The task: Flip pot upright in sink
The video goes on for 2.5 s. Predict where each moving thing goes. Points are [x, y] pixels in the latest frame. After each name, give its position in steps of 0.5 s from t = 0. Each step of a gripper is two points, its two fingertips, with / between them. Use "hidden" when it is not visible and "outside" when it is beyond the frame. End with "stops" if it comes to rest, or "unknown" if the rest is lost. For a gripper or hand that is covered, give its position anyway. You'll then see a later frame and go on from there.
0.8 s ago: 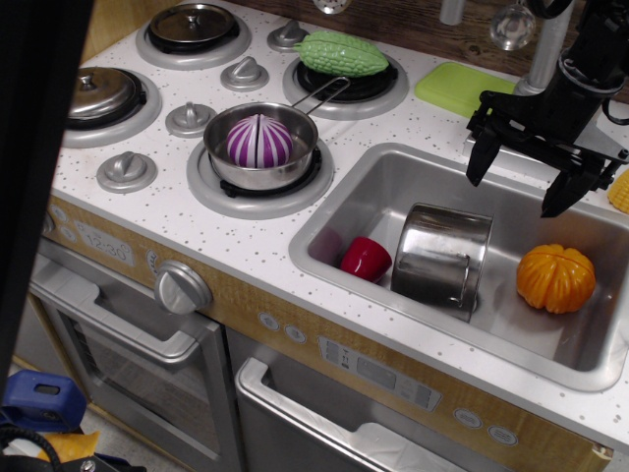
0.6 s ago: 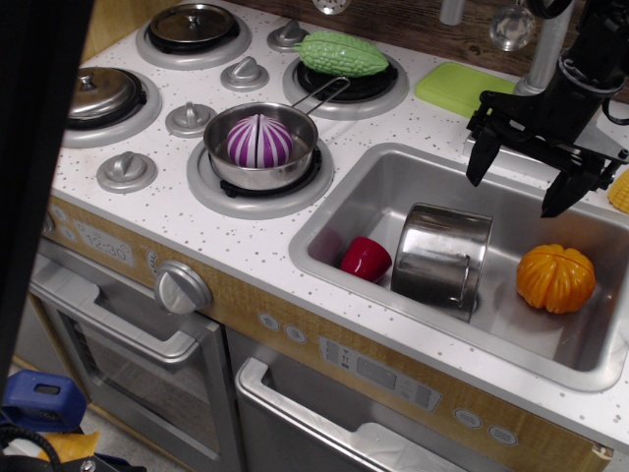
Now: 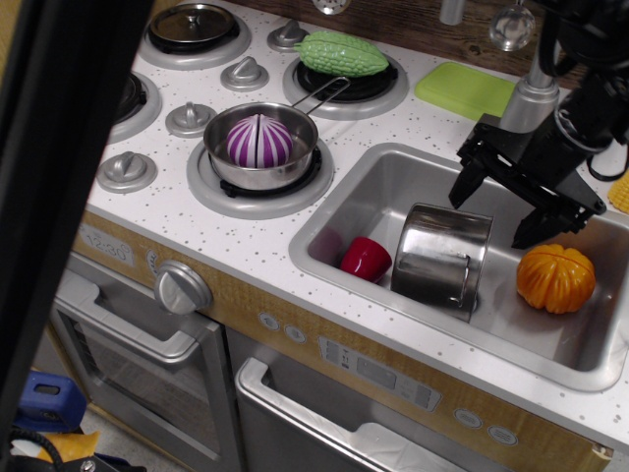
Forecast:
stainless steel pot: [441, 262] [440, 261] [436, 260] [431, 258] [454, 262] [484, 268]
black robot gripper: [455, 206]/[515, 247] [454, 211]/[507, 254] [447, 210]/[489, 243] [439, 210]/[471, 231] [440, 217]/[465, 230] [444, 225]/[461, 232]

